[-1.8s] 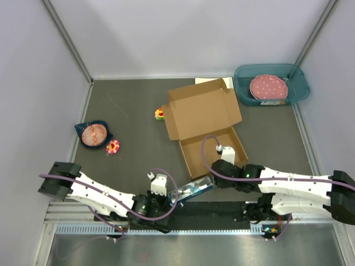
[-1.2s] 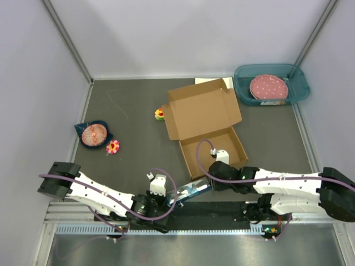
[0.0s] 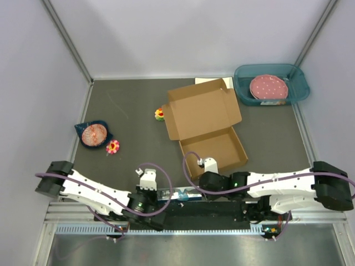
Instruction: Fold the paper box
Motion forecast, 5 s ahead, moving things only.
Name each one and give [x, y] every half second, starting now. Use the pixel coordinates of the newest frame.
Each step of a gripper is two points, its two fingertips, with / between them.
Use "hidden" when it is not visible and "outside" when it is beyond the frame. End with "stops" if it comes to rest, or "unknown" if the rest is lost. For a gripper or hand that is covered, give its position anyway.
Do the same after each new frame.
blue and silver carton: [179, 194] [179, 194] [179, 194] [179, 194] [186, 194] [192, 194] [192, 193] [192, 193] [193, 194] [196, 195] [196, 196]
robot's left gripper: [155, 193]/[155, 193] [151, 184]/[155, 184] [146, 189]/[146, 189] [155, 193]/[155, 193] [159, 189]/[159, 189] [174, 183]/[174, 183] [176, 192]/[186, 206] [183, 179]/[191, 196] [188, 188]/[192, 204] [192, 184]/[197, 200] [190, 189]/[194, 204]
robot's right gripper: [203, 194]/[208, 191] [203, 187]/[211, 183] [205, 190]/[212, 188] [200, 192]/[202, 191] [204, 192]/[206, 191] [191, 181]/[195, 179] [204, 177]/[213, 172] [207, 177]/[216, 172] [208, 177]/[216, 172] [210, 176]/[219, 171] [212, 177]/[220, 172]

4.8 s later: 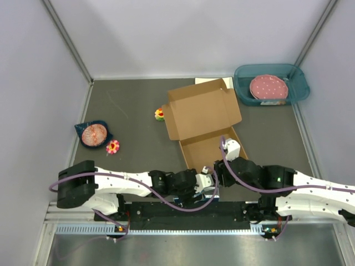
blue and silver carton: [196, 196] [196, 197] [198, 196] [210, 182] [209, 151] [212, 148] [212, 147] [212, 147] [209, 147] [206, 148] [204, 148]
robot's left gripper: [190, 185]/[195, 201] [191, 191]/[194, 203] [191, 195]/[193, 204] [198, 179]/[201, 189] [202, 149]/[206, 156] [203, 137]/[212, 150] [168, 147]/[181, 152] [148, 148]/[162, 148] [144, 135]/[159, 132] [146, 114]/[162, 110] [156, 96]/[169, 97]
robot's right gripper: [210, 176]/[219, 171] [212, 177]/[221, 172] [212, 177]/[221, 172] [219, 159]/[228, 154] [228, 154]/[238, 149] [228, 149]/[242, 144] [237, 135]/[250, 138] [233, 137]/[244, 141] [231, 146]/[236, 147] [228, 150]/[234, 151] [225, 150]/[231, 152]

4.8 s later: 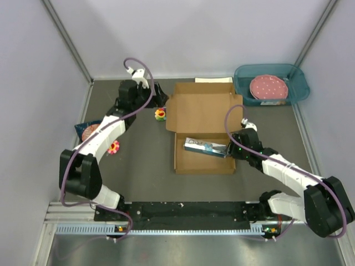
brown cardboard box: [204, 127] [202, 127] [199, 127] [195, 136] [195, 137] [195, 138] [196, 138] [195, 139] [194, 141] [194, 143] [199, 147]
blue and silver carton: [205, 148] [203, 147] [198, 148] [194, 157] [194, 158] [194, 158] [195, 159] [195, 159] [194, 161] [193, 163] [199, 167]
robot's left gripper: [154, 97]/[168, 97] [161, 114]/[172, 114] [168, 121]/[168, 121] [163, 132]/[163, 132] [163, 132]/[163, 132] [165, 134]/[165, 134] [164, 134]/[164, 134] [161, 131]/[163, 131] [156, 114]/[163, 114] [160, 120]/[166, 120] [166, 125]/[166, 125]
robot's right gripper: [226, 150]/[232, 152] [223, 150]/[230, 151] [219, 152]/[225, 153] [216, 160]/[226, 160] [226, 129]/[239, 130] [228, 125]/[240, 126] [231, 123]/[233, 123] [230, 124]/[230, 124] [231, 128]/[231, 128] [229, 129]/[229, 129] [228, 130]/[228, 130]

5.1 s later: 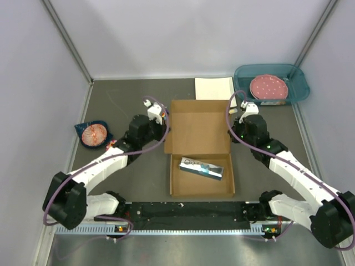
brown cardboard box: [200, 148] [194, 148] [189, 149] [189, 151] [190, 151] stops
blue and silver carton: [201, 168] [196, 168] [190, 168] [190, 170] stops
robot's left gripper: [171, 129]/[171, 129] [165, 127]/[165, 127] [160, 128]/[160, 128] [159, 129]/[159, 129] [159, 129]/[159, 129] [160, 129]/[160, 129] [158, 129]/[160, 130] [139, 106]/[154, 109] [150, 131]/[164, 137] [148, 135]/[161, 140] [155, 133]/[164, 136]
robot's right gripper: [229, 131]/[229, 131] [228, 134]/[228, 134] [222, 136]/[222, 136] [218, 139]/[224, 137] [221, 126]/[231, 124] [217, 135]/[227, 133] [220, 132]/[220, 132] stops

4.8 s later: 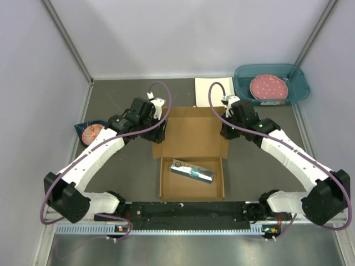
brown cardboard box: [191, 153] [191, 153] [191, 153] [192, 146] [192, 143] [191, 148] [190, 152] [189, 157] [190, 158] [190, 158] [191, 161]
blue and silver carton: [192, 171] [192, 172] [192, 170] [192, 160] [191, 154] [191, 156] [190, 159] [189, 162] [189, 163] [189, 163] [190, 165]
robot's left gripper: [153, 134]/[164, 138] [158, 134]/[161, 135] [160, 134]/[160, 134] [161, 124]/[161, 124] [163, 122]/[163, 122] [162, 126]/[162, 126] [159, 131]/[159, 131] [157, 136]/[157, 136] [158, 136]/[158, 136] [158, 137]/[158, 137] [159, 141]/[159, 141]
robot's right gripper: [221, 133]/[222, 133] [220, 134]/[221, 133] [222, 134]/[222, 134] [222, 125]/[222, 125] [223, 121]/[223, 121] [223, 125]/[223, 125] [222, 130]/[222, 130] [221, 135]/[221, 135] [220, 135]/[220, 135] [220, 136]/[220, 136] [222, 140]/[222, 140]

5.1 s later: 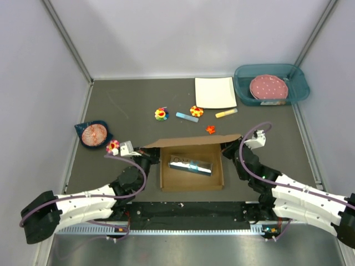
brown cardboard box: [191, 162] [191, 161] [192, 150] [190, 156] [194, 160] [193, 157] [184, 163] [180, 168] [172, 173] stops
blue and silver carton: [191, 166] [190, 165] [191, 153] [191, 155] [194, 159] [194, 156] [183, 159] [182, 163] [175, 166] hidden hidden
robot's left gripper: [159, 141]/[159, 141] [159, 140]/[159, 140] [160, 133]/[160, 133] [160, 137]/[160, 137] [163, 140]/[163, 140] [161, 140]/[161, 140] [153, 140]/[153, 140] [151, 144]/[152, 144] [137, 150]/[140, 149] [141, 155]/[145, 154] [148, 164]/[155, 163]
robot's right gripper: [222, 140]/[222, 140] [221, 138]/[221, 139] [219, 133]/[219, 133] [222, 139]/[222, 139] [226, 150]/[233, 150] [239, 145]/[248, 144] [229, 131]/[241, 129] [197, 142]/[206, 138] [198, 155]/[207, 151] [198, 138]/[209, 132] [191, 145]/[204, 134]

